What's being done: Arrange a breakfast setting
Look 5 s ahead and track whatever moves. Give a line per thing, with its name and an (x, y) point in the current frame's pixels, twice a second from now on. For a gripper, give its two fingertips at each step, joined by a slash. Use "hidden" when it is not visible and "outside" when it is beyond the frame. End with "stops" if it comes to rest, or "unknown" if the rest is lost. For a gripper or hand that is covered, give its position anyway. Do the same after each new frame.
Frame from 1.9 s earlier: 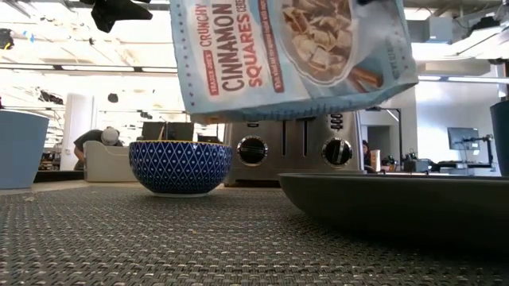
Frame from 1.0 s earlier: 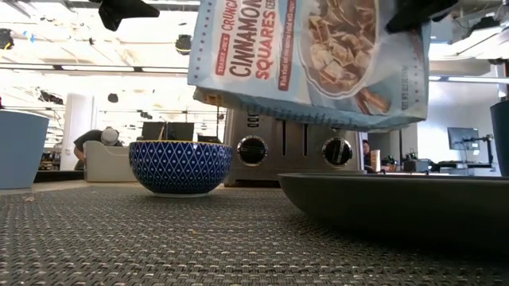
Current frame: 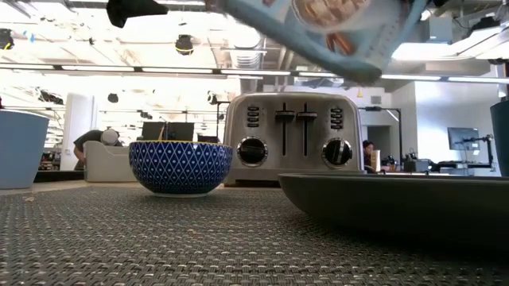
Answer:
light blue cereal bag: (329, 20) (320, 6) (297, 6) (299, 9) (300, 13) (298, 27) (292, 34) (287, 37) (282, 39) (305, 29) (347, 22)
robot's left gripper: (169, 13)/outside outside outside outside outside (255, 0)/outside (255, 7)/(255, 6) (255, 12)/(255, 11) (255, 7)/(256, 6) outside (222, 4)/outside
robot's right gripper: outside outside outside outside outside outside outside/(339, 2) outside outside outside outside

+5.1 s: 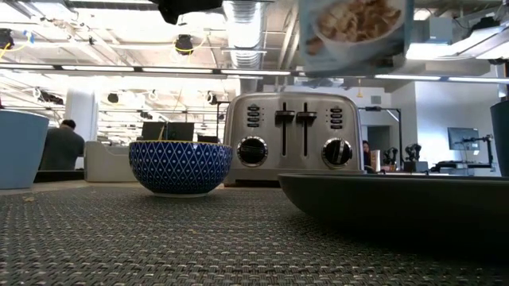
light blue cereal bag: (355, 21) (391, 48) (394, 84) (397, 121) (392, 122) (389, 120) (383, 118) stops
robot's right gripper: outside (423, 30)/(423, 30) (420, 67)/(421, 67) (421, 106)/(422, 106) (416, 110)/(418, 110) (408, 108)/(420, 108) (405, 95)/(420, 96) (400, 95)/(414, 97) (398, 96)/(411, 98) (398, 68)/(411, 74) (400, 47)/(410, 56)

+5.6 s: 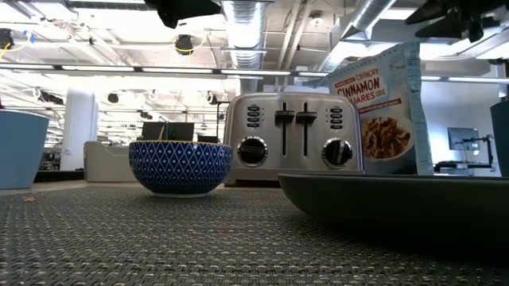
toasted bagel half: hidden hidden hidden hidden hidden hidden hidden hidden (319, 85) (310, 47) (306, 21)
robot's left gripper: (221, 11)/outside (221, 11)/outside (224, 15)/(225, 3) (281, 37)/(292, 28) (325, 67)/(340, 62) (317, 98)/(332, 96) (315, 103)/(329, 101) (318, 100)/(322, 100) (316, 67)/(320, 66) (308, 26)/(311, 25) outside
robot's right gripper: (405, 21)/(415, 34) (397, 8)/(402, 23) outside/(386, 1) outside outside outside/(408, 8) stops

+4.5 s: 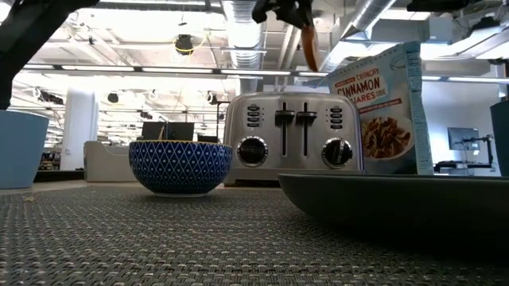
toasted bagel half: (310, 47) (306, 21) (341, 27) (389, 74) (415, 149) (437, 182) stops
robot's left gripper: (308, 26)/(311, 25) outside outside (385, 25)/(392, 19) (372, 88)/(379, 83) (349, 153)/(374, 145) (340, 92)/(368, 81) (311, 68)/(328, 60) (246, 34)/(252, 15) (244, 28)/(247, 7) (233, 37)/(248, 23)
robot's right gripper: outside/(408, 8) outside/(408, 9) outside/(409, 8) outside/(421, 0) outside outside/(421, 4) outside/(415, 11) outside outside outside/(490, 25) (449, 0)/(434, 25)

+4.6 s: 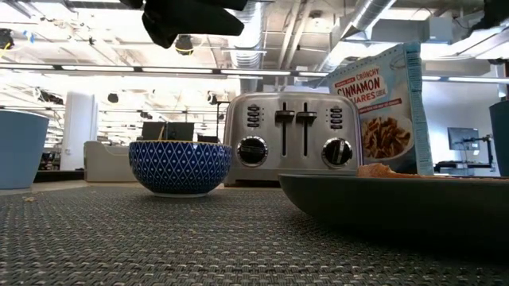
robot's left gripper: (244, 29)/(247, 8) (216, 49)/(232, 42) (156, 98)/(168, 105) (130, 122)/(142, 127) (115, 147)/(125, 153) (105, 167)/(111, 176) (110, 153)/(116, 159) (135, 106)/(144, 109) (182, 48)/(188, 35) outside outside
robot's right gripper: outside/(482, 28) (442, 5)/(427, 27) (436, 20)/(421, 36) (435, 20)/(420, 35) (432, 19)/(418, 34) (431, 18)/(418, 33) (431, 15)/(417, 32) (428, 14)/(415, 31) outside/(417, 7) outside outside

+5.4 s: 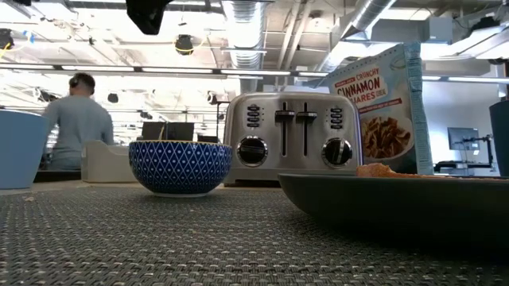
red apple: hidden (174, 3) (169, 10) (170, 11) (171, 14) (181, 15) (230, 14) (270, 18) (272, 12) (273, 6) (272, 2)
robot's left gripper: outside (195, 10)/outside (194, 22)/outside (194, 22)/outside (193, 24)/outside (195, 28)/outside (193, 37)/(176, 4) (199, 22)/(182, 3) outside/(229, 23) outside/(245, 32) outside/(264, 12)
robot's right gripper: outside outside/(229, 12) outside outside outside/(187, 8) outside/(187, 11) outside/(230, 2) outside/(263, 12) outside/(260, 7) outside/(263, 13) outside

